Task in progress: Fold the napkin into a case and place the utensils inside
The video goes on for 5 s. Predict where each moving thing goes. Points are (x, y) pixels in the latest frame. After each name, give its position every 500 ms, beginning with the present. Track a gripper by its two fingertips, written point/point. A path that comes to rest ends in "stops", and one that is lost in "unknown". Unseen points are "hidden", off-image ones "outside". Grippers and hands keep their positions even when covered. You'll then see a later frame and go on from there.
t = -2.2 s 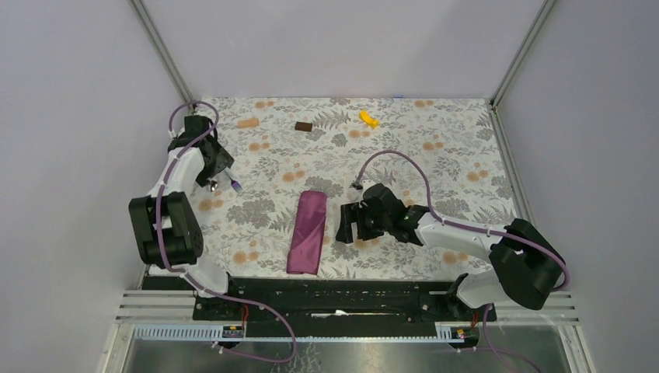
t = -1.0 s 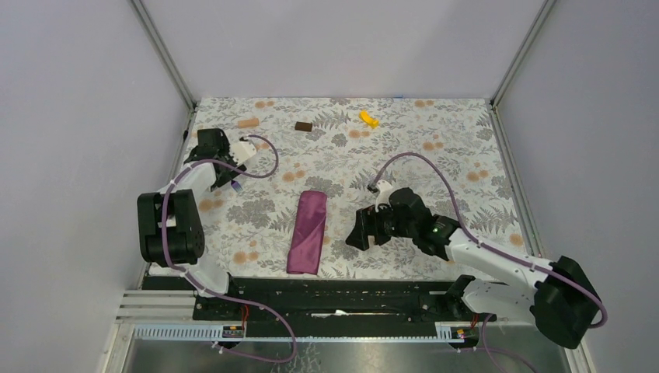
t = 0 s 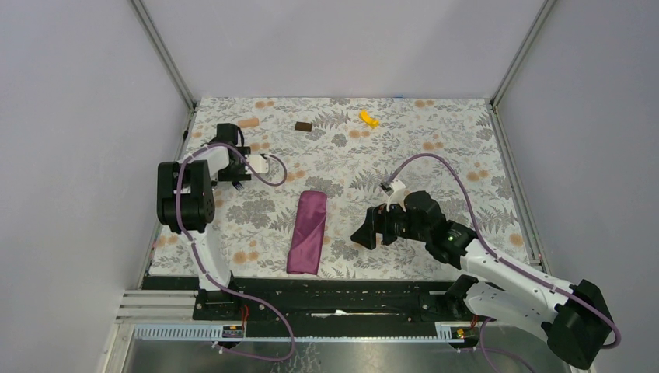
iridescent blue fork: (227, 173) hidden hidden (254, 151) (257, 149) (258, 148) (259, 152) (260, 162) (273, 188) (283, 191) (304, 207)
robot's left gripper: (226, 161)/(227, 177) (236, 156)/(235, 169) (247, 151)/(247, 163) (256, 149)/(259, 157) (262, 146)/(269, 155) (260, 145)/(267, 154) (265, 151)/(267, 153) (270, 155)/(270, 155) (278, 175)/(278, 175) (289, 174)/(289, 174) (306, 184)/(306, 184)
robot's right gripper: (352, 237)/(368, 228) (353, 235)/(369, 226) (354, 234)/(369, 225) (354, 234)/(369, 225) (354, 233)/(369, 224) (356, 235)/(370, 226) (355, 234)/(370, 226) (356, 231)/(371, 223) (357, 230)/(373, 224) (348, 227)/(356, 226) (319, 206)/(319, 206)

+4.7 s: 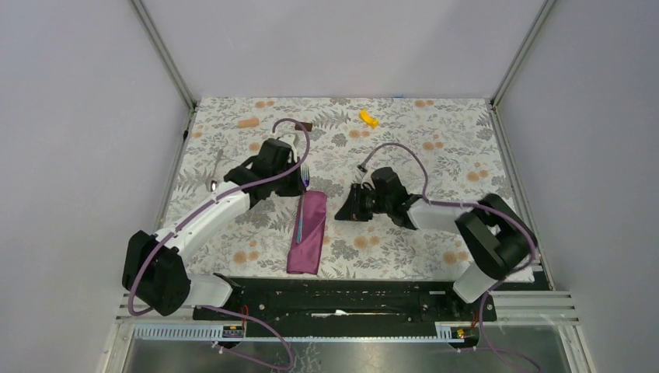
iridescent blue fork: (303, 206) (306, 208) (307, 209) (306, 213) (305, 216) (305, 217) stops
robot's left gripper: (304, 188)/(304, 188) (307, 187)/(307, 187) (308, 185)/(308, 185) (308, 188)/(308, 188) (307, 200)/(307, 200) (307, 212)/(307, 212) (305, 219)/(306, 219) (301, 218)/(308, 219) (242, 167)/(274, 165) (202, 180)/(214, 155) (217, 172)/(206, 148)
robot's right gripper: (335, 217)/(337, 217) (319, 208)/(319, 208) stops

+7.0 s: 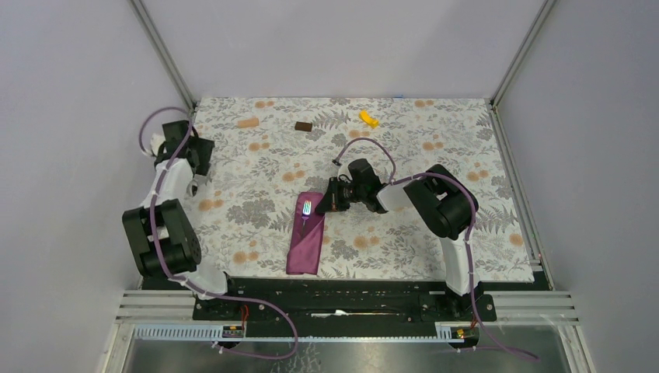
silver spoon: (196, 172) (193, 171) (192, 171) (193, 170) (214, 167) (245, 161) (269, 147) (267, 139) (264, 138) (261, 139) (291, 128)
robot's left gripper: (208, 164)/(212, 147) (172, 171)/(190, 159) (176, 175)/(193, 166) (187, 176)/(193, 173) (210, 179)/(210, 179) (249, 155)/(249, 155) (271, 144)/(271, 144) (265, 132)/(265, 132) (263, 134)/(263, 134) (261, 135)/(261, 135) (255, 149)/(267, 155)
robot's right gripper: (316, 210)/(316, 210) (316, 210)/(316, 210) (316, 210)/(316, 210) (316, 210)/(316, 210) (316, 210)/(316, 210) (317, 206)/(320, 206) (308, 161)/(323, 168) (288, 142)/(285, 166) (282, 140)/(278, 154) (272, 150)/(272, 151) (306, 131)/(306, 131)

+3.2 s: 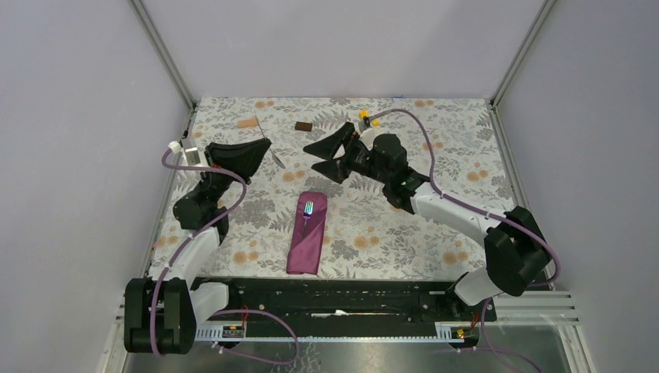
silver spoon: (269, 143) (266, 136) (264, 139) (259, 139) (311, 121) (326, 159) (332, 189) (325, 198) (319, 200) (317, 206) (313, 214)
robot's left gripper: (268, 139)/(268, 139) (265, 131)/(265, 131) (262, 135)/(262, 135) (258, 137)/(259, 138) (263, 165)/(276, 167) (287, 221)/(294, 217) (301, 214)/(303, 213) (301, 254)/(301, 254) (300, 263)/(300, 263) stops
robot's right gripper: (304, 149)/(312, 165) (283, 142)/(278, 161) (279, 145)/(276, 154) (274, 147)/(274, 147) (332, 127)/(332, 127) (338, 134)/(338, 134) (337, 162)/(337, 162) (326, 175)/(326, 175) (319, 172)/(319, 172) (318, 179)/(318, 179) (316, 190)/(316, 190)

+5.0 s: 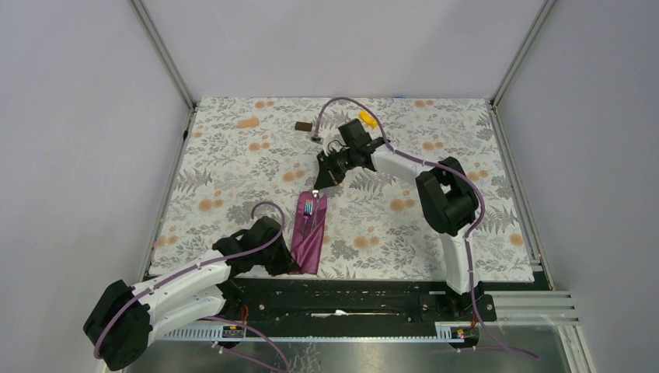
silver spoon: (313, 213) (312, 226) (308, 231) (309, 230) (307, 232) (306, 238) (308, 235) (309, 233) (309, 226) stops
robot's left gripper: (299, 267)/(299, 267) (299, 267)/(299, 267) (301, 256)/(303, 255) (296, 269)/(297, 268) (298, 278)/(298, 278) (300, 276)/(300, 276) (300, 273)/(303, 272) (301, 253)/(308, 251) (293, 236)/(302, 233) (287, 216)/(307, 211) (224, 130)/(252, 140)
robot's right gripper: (316, 188)/(316, 188) (318, 203)/(318, 203) (315, 209)/(315, 209) (318, 208)/(318, 208) (315, 212)/(315, 212) (316, 221)/(316, 221) (316, 210)/(325, 208) (327, 204)/(332, 204) (319, 200)/(319, 200) (319, 188)/(339, 187) (407, 159)/(440, 151)

